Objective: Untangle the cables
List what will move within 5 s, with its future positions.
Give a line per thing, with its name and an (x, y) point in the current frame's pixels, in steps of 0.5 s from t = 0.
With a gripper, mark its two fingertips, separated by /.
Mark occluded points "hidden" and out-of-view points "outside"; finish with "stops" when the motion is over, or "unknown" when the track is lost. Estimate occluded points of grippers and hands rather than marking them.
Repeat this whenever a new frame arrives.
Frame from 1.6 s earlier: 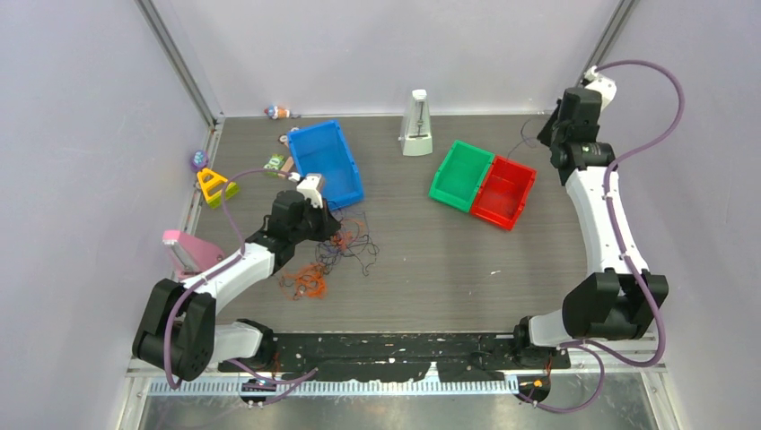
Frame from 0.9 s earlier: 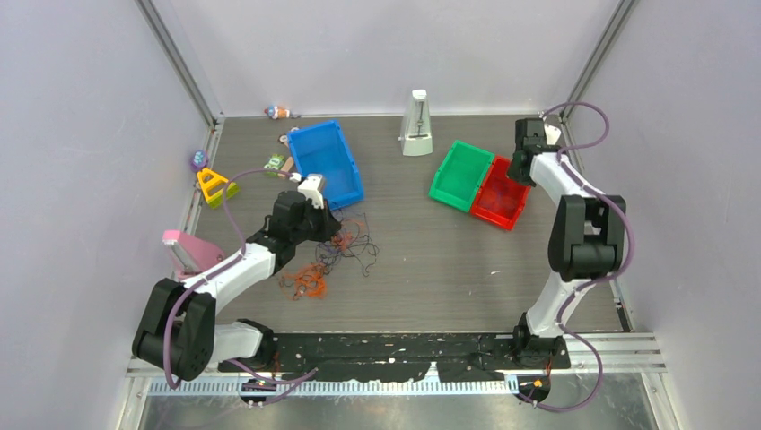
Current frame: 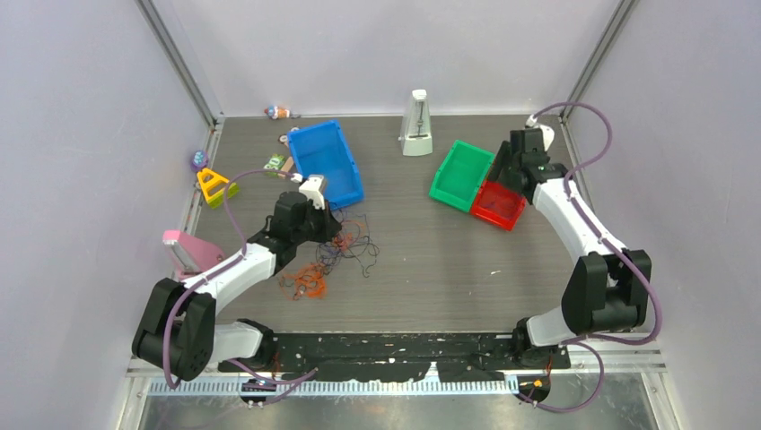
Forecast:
orange cable: (307, 280) (308, 280) (309, 280) (310, 280) (336, 269) (363, 256) (392, 245) (418, 241) stops
orange cable: (344, 240) (352, 241) (361, 242) (366, 242) (346, 235) (325, 228) (306, 223) (317, 231) (346, 238) stops
black cable: (347, 248) (351, 248) (354, 247) (357, 247) (356, 240) (355, 232) (357, 224) (368, 225) (365, 242) (360, 248) (360, 246)
thin purple cable: (344, 247) (349, 246) (354, 244) (358, 244) (351, 238) (344, 233) (338, 228) (351, 233) (375, 244) stops
robot's left gripper: (340, 225)/(340, 225) (357, 231)/(358, 232) (368, 231)/(369, 231) (365, 226)/(366, 226) (357, 223)/(357, 223) (315, 216)/(316, 216) (284, 220)/(285, 219) (298, 218)/(302, 218) (328, 217)/(356, 227) (293, 213)/(327, 213) (345, 219)/(371, 231)
robot's right gripper: (496, 177)/(520, 186) (418, 221)/(436, 218) (385, 230)/(400, 221) (380, 264)/(396, 250) (390, 246)/(391, 246) (474, 208)/(475, 209) (541, 181)/(542, 181) (508, 154)/(508, 154) (394, 168)/(394, 168) (397, 190)/(424, 183) (429, 230)/(448, 228)

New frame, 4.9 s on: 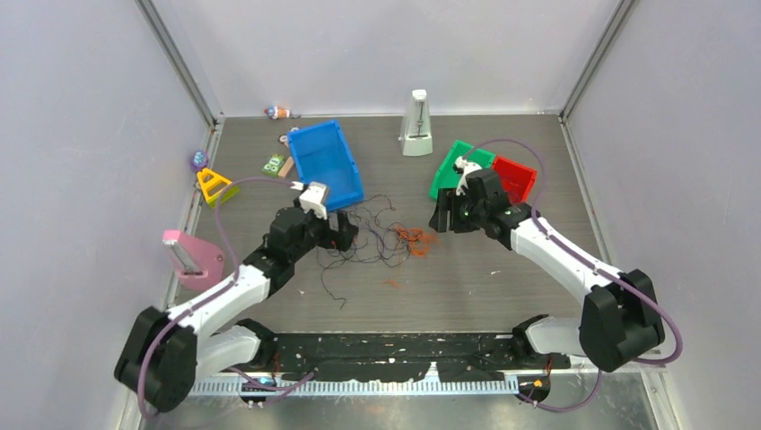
orange cable: (415, 242) (414, 241) (414, 240) (416, 246) (419, 248) (419, 248) (415, 242) (411, 233) (408, 227) (405, 221) (401, 217)
robot's left gripper: (329, 218)/(357, 227) (356, 219)/(381, 234) (357, 220)/(381, 238) (365, 220)/(385, 240) (389, 217)/(410, 240) (420, 226)/(432, 252) (416, 249)/(416, 249) (407, 224)/(408, 224) (409, 224)/(409, 225) (408, 221)/(408, 221) (401, 215)/(401, 215)
robot's right gripper: (431, 224)/(450, 222) (426, 239)/(431, 238) (423, 224)/(424, 224) (399, 218)/(421, 209) (440, 217)/(463, 216) (480, 208)/(504, 213) (490, 211)/(510, 216) (445, 226)/(461, 225) (408, 236)/(419, 229) (406, 229)/(417, 225) (425, 234)/(440, 228)

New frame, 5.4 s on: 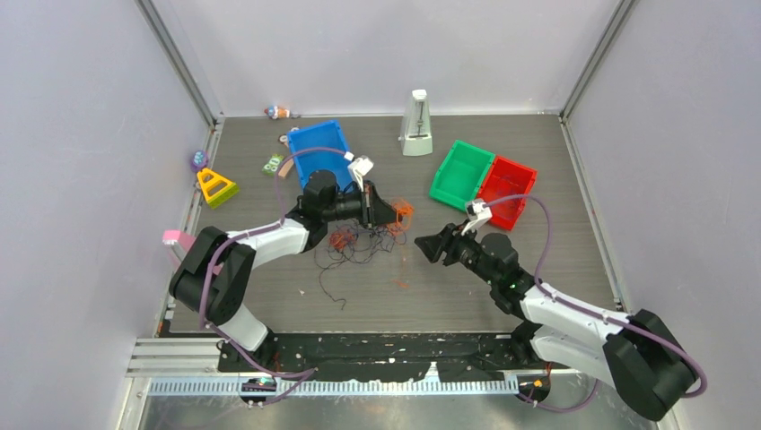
orange cable: (401, 217) (401, 217) (404, 222) (405, 223) (407, 224) (409, 220) (415, 217) (429, 221) (458, 192) (489, 165) (478, 200)
thin purple cable: (367, 241) (367, 241) (369, 242) (372, 245) (374, 247) (369, 241) (369, 237) (381, 239) (384, 240) (390, 238) (390, 240)
robot's left gripper: (402, 216)/(402, 216) (402, 218)/(402, 218) (404, 220)/(405, 221) (404, 221)/(404, 222) (389, 218)/(389, 218) (356, 205)/(357, 205) (336, 208)/(344, 208) (348, 208)/(364, 212) (389, 208)/(412, 222) (392, 229)/(393, 229) (370, 223)/(371, 223)
robot's right gripper: (416, 239)/(429, 236) (407, 225)/(418, 221) (408, 217)/(411, 216) (409, 220)/(409, 220) (443, 221)/(444, 221) (508, 224)/(509, 225) (532, 209)/(533, 210) (520, 152)/(521, 152) (514, 109)/(516, 109) (588, 68)/(589, 69) (614, 104)/(616, 104)

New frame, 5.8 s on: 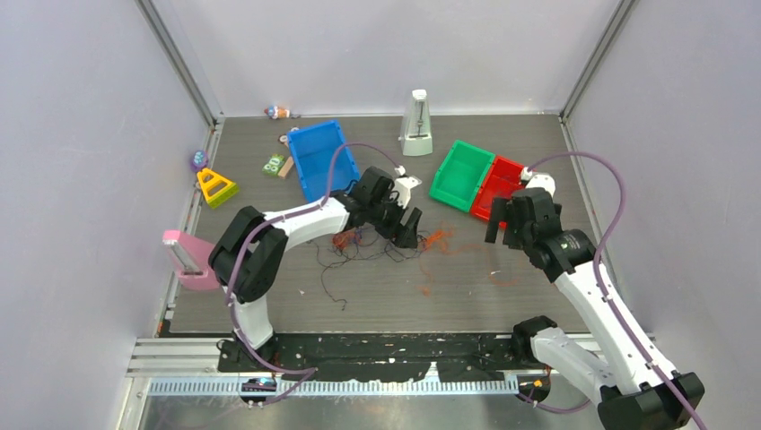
orange cable: (461, 252) (468, 254) (475, 256) (486, 257) (490, 246) (484, 202) (479, 206) (475, 200) (479, 197) (519, 220) (503, 191)
orange cable: (344, 239) (344, 239) (344, 239) (344, 239) (344, 239) (383, 242) (393, 238) (394, 238) (394, 238) (409, 230) (411, 229)
black cable: (363, 251) (364, 252) (364, 252) (364, 252) (366, 251) (401, 237) stops
thin purple cable: (390, 244) (398, 246) (398, 246) (398, 246) (403, 245) (425, 227) (428, 233) (427, 234) (422, 233) stops
robot's left gripper: (401, 231)/(417, 244) (410, 242)/(410, 242) (398, 234)/(398, 235) (389, 228)/(389, 229) (390, 228)/(390, 229) (388, 215)/(408, 232) (425, 181)/(440, 200) (453, 192)/(462, 204) (448, 195)/(449, 195) (375, 204)/(375, 204) (365, 209)/(368, 210)
robot's right gripper: (493, 229)/(531, 234) (473, 240)/(507, 246) (475, 249)/(497, 252) (485, 252)/(486, 252) (503, 218)/(504, 218) (522, 156)/(523, 156) (493, 159)/(493, 159) (487, 159)/(488, 159) (515, 164)/(516, 164) (551, 148)/(552, 148) (517, 108)/(518, 109)

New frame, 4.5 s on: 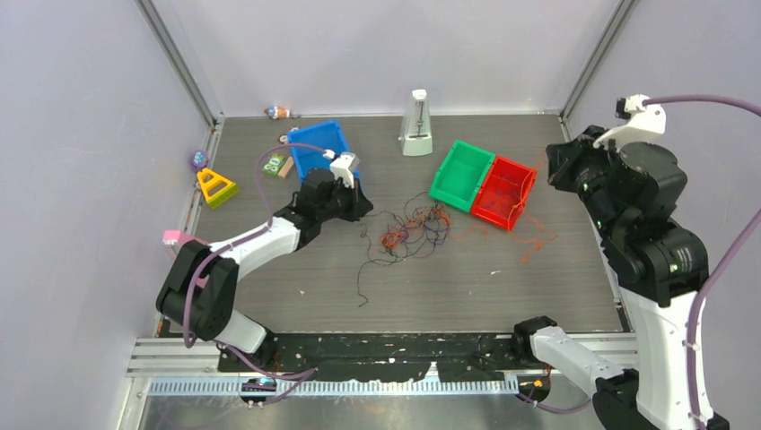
orange cable: (523, 223) (501, 187) (479, 151) (465, 148) (463, 162) (465, 170) (465, 174) (461, 180) stops
robot's left gripper: (373, 205)/(373, 205) (364, 210)/(367, 211) (358, 205)/(361, 207) (355, 205)/(358, 206) (355, 205)/(358, 206) (356, 205)/(358, 206) (356, 205)/(358, 206) (356, 205)/(358, 206) (355, 205)/(358, 206) (351, 203)/(363, 208) (354, 206)/(379, 217)
robot's right gripper: (549, 145)/(550, 145) (514, 105)/(515, 105) (490, 76)/(491, 76) (488, 90)/(489, 90) (483, 135)/(483, 135) (501, 124)/(502, 125) (498, 133)/(499, 133) (469, 158)/(470, 158) (457, 160)/(469, 162) (457, 169)/(489, 173) (441, 213)/(467, 213)

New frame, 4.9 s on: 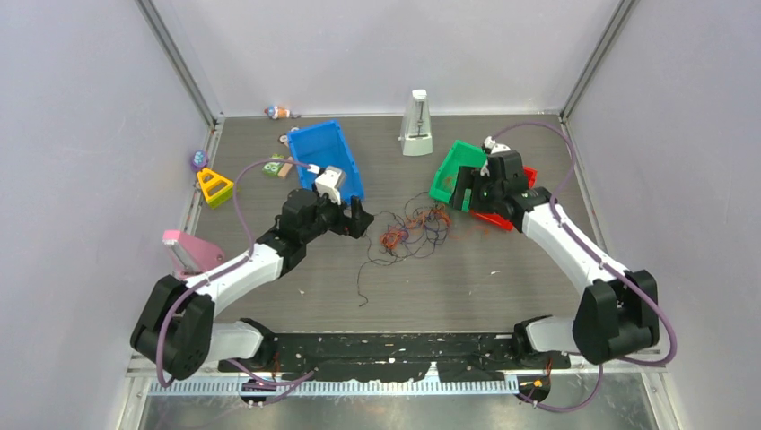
orange cable: (411, 229) (410, 230) (387, 237) (394, 246) (397, 248) (396, 247) (395, 246) (396, 235) (398, 224) (431, 210) (446, 204)
black cable: (400, 239) (400, 239) (378, 251) (372, 258) (371, 260) (369, 261) (366, 260) (356, 254) (345, 247) stops
thin purple cable: (420, 233) (420, 233) (394, 244) (390, 253) (390, 255) (389, 256) (386, 255) (373, 248) (359, 240) (353, 236) (352, 236)
robot's left gripper: (348, 205)/(373, 216) (355, 205)/(382, 216) (335, 204)/(364, 210) (355, 212)/(380, 223) (380, 220)/(401, 236) (384, 224)/(403, 239) (392, 227)/(410, 241) (375, 233)/(375, 233) (346, 216)/(346, 216) (341, 214)/(341, 214) (335, 217)/(344, 218)
robot's right gripper: (450, 202)/(479, 204) (433, 220)/(453, 219) (412, 252)/(421, 251) (416, 235)/(440, 234) (439, 246)/(454, 246) (418, 260)/(428, 257) (420, 253)/(420, 253) (461, 233)/(462, 233) (520, 217)/(521, 218) (574, 180)/(575, 181) (621, 155)/(622, 155)

